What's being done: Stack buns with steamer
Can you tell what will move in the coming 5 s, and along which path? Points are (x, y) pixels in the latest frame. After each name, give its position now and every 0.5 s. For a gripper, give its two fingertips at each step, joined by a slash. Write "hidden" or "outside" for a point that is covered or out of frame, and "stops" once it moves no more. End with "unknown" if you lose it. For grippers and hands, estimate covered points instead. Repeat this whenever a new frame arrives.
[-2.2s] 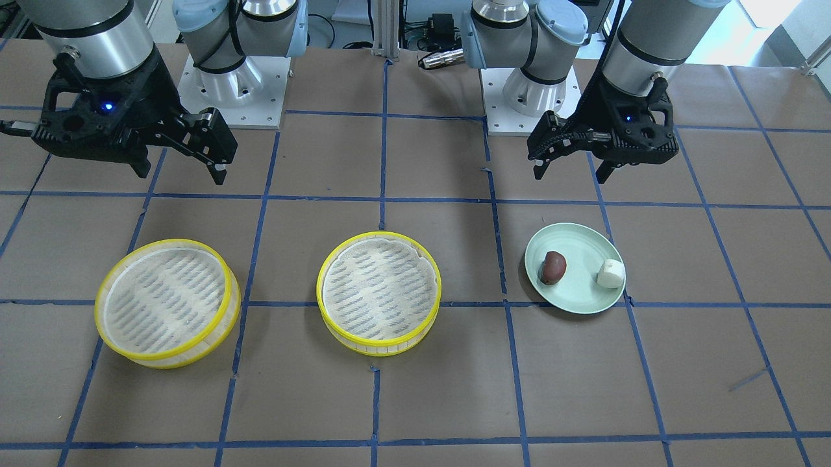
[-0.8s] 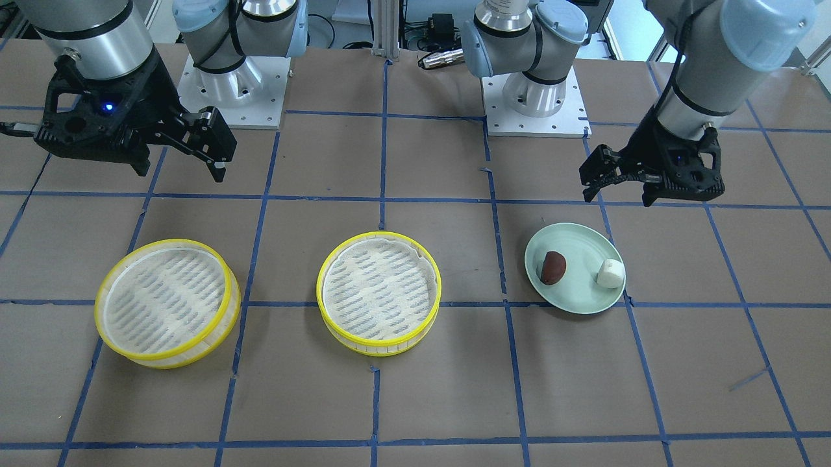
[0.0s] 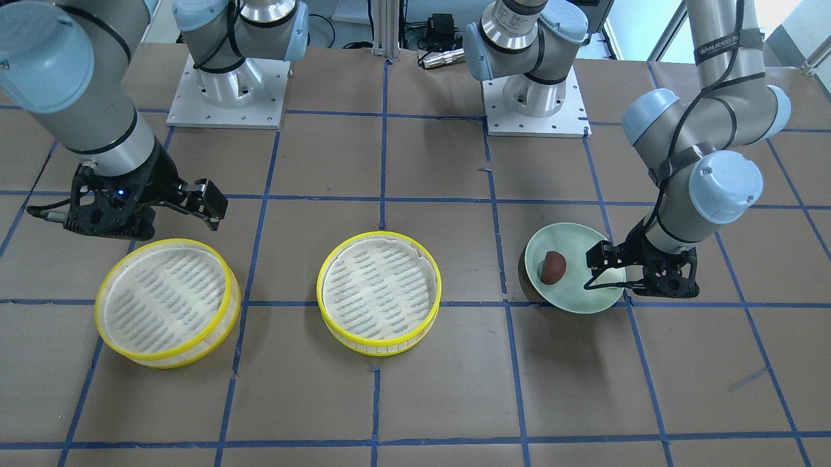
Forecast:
yellow-rimmed steamer tray: (168, 302) (168, 302) (168, 302) (168, 303) (169, 304) (171, 304) (180, 292) (190, 280) (224, 273) (305, 274) (375, 275)
white bun: hidden hidden hidden hidden hidden (448, 273) (438, 279) (427, 285) (419, 289) hidden hidden
robot's left gripper: (644, 271)/(596, 269) (621, 275)/(589, 273) (606, 272)/(602, 271) (605, 261)/(601, 261) (527, 262)/(523, 262) (442, 271)/(438, 272) (420, 280)/(404, 284) (458, 281)/(411, 290) (557, 283)/(508, 288) (588, 271)/(545, 273) (574, 267)/(544, 268)
robot's right gripper: (215, 224)/(156, 218) (158, 273)/(104, 271) (120, 306)/(68, 305) (125, 306)/(74, 305) (130, 303)/(95, 302) (116, 304)/(112, 303) (85, 295)/(80, 295) (83, 270)/(78, 270) (176, 265)/(171, 265) (294, 258)/(290, 258) (316, 259)/(312, 259)

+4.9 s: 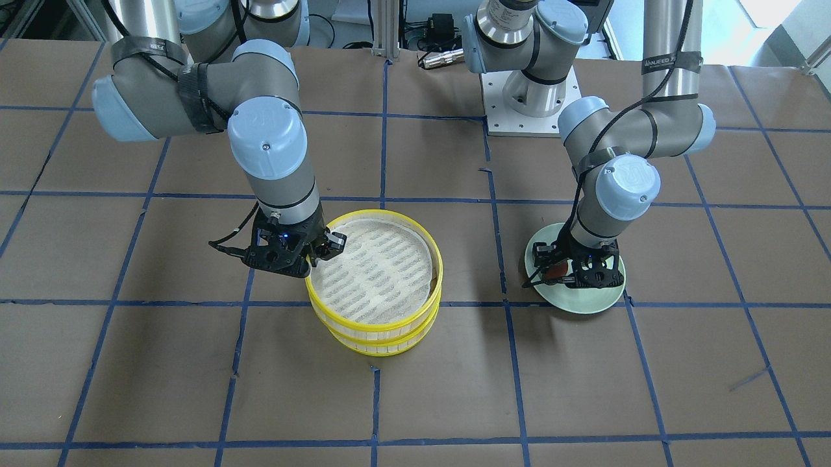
brown bun: (553, 267) hidden hidden hidden (541, 242) (525, 249) (495, 248) (462, 244) (428, 243) (379, 272) (338, 296)
robot's left gripper: (576, 266)/(542, 268) (565, 271)/(558, 271) (583, 264)/(577, 264) (573, 238)/(567, 239) (541, 239)/(536, 239) (527, 248)/(522, 248) (478, 249)/(474, 248) (430, 246)/(424, 245) (439, 242)/(399, 242) (431, 234)/(381, 236) (446, 250)/(393, 250)
robot's right gripper: (315, 259)/(311, 259) (317, 261)/(313, 260) (318, 265)/(314, 264) (319, 269)/(315, 268) (325, 270)/(309, 267) (331, 264)/(280, 256) (263, 201)/(201, 195) (220, 143)/(152, 136) (220, 142)/(152, 134) (225, 145)/(158, 139) (225, 144)/(158, 139)

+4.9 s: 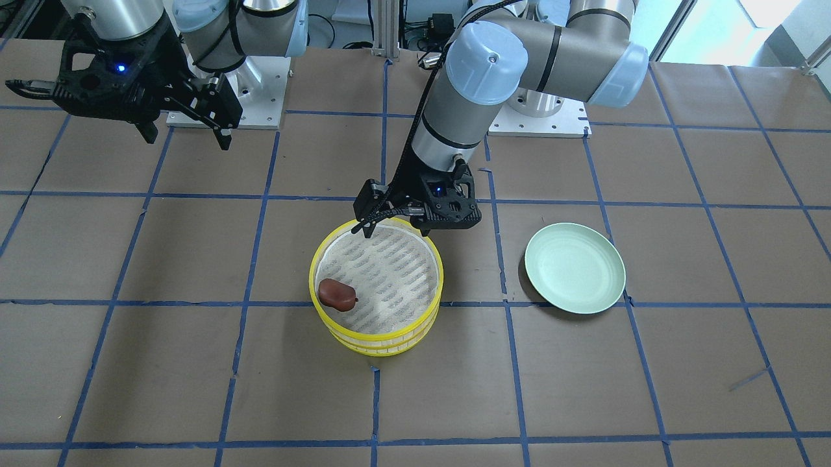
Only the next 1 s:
robot's left gripper: (435, 244)/(382, 245) (510, 269)/(455, 267) (599, 243)/(540, 237)

